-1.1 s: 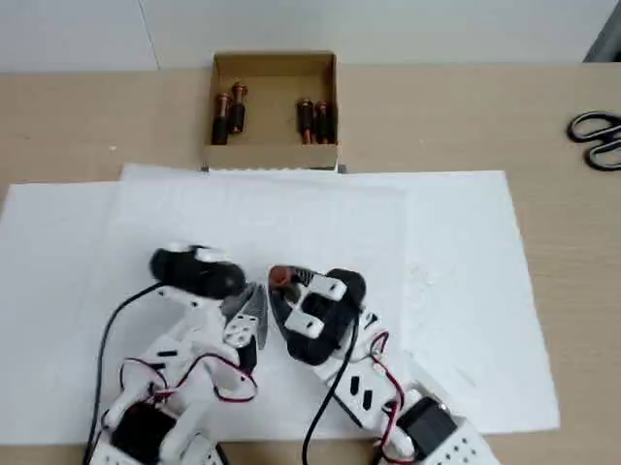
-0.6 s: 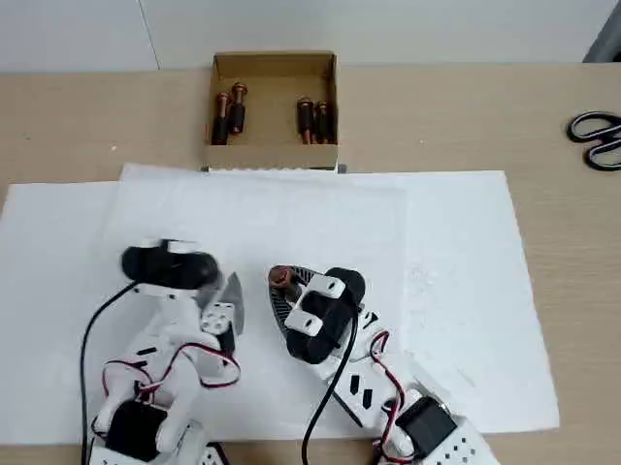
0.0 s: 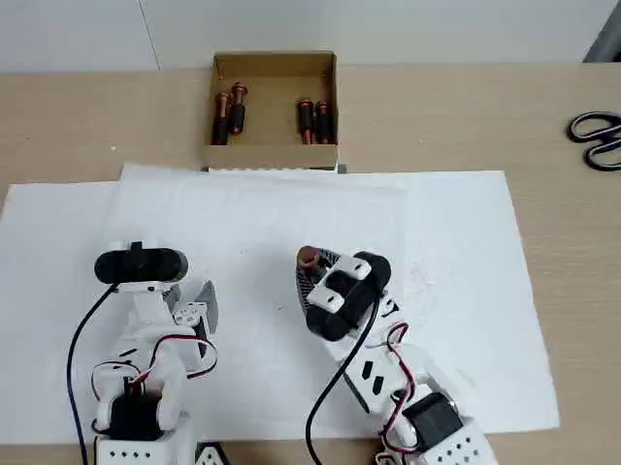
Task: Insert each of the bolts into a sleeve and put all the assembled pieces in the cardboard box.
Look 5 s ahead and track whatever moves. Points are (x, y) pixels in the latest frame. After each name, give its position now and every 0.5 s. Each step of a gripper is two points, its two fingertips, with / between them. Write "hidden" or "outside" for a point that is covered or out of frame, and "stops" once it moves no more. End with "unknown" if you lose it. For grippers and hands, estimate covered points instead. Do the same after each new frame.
copper bolt with black sleeve: (314, 267) (331, 246) (327, 164) (295, 98) (290, 107) (292, 118) stops
left gripper: (177, 283)/(210, 281) (177, 284)/(189, 283) (177, 284)/(184, 284) (177, 284)/(184, 284) (177, 284)/(184, 284) (177, 284)/(184, 284) (177, 284)/(184, 284) (177, 284)/(184, 284) (173, 284)/(180, 284) (161, 284)/(168, 284) (161, 284)/(168, 284)
right gripper: (298, 262)/(313, 249) (312, 243)/(328, 232) (310, 171)/(326, 162) (285, 108)/(301, 101) (282, 113)/(298, 108) (282, 120)/(299, 115) (281, 110)/(301, 105) (295, 106)/(315, 101) (319, 105)/(339, 100) (370, 111)/(390, 109) (417, 127)/(436, 127)

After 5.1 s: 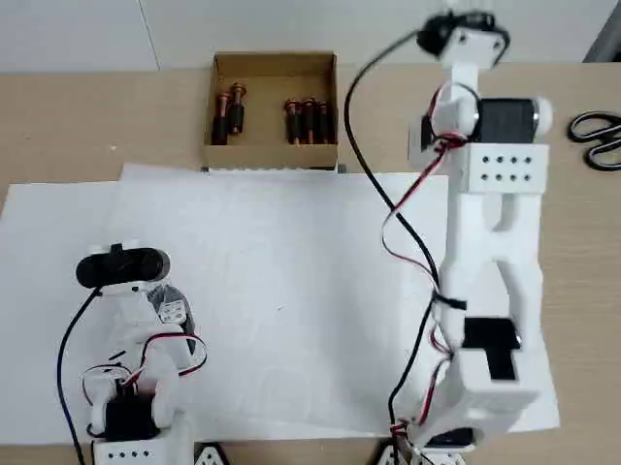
right gripper: (426, 131)/(445, 131) (415, 199)/(434, 201) (411, 242)/(427, 241) (411, 250)/(422, 248) (413, 261)/(420, 259) (410, 278)/(417, 276) stops

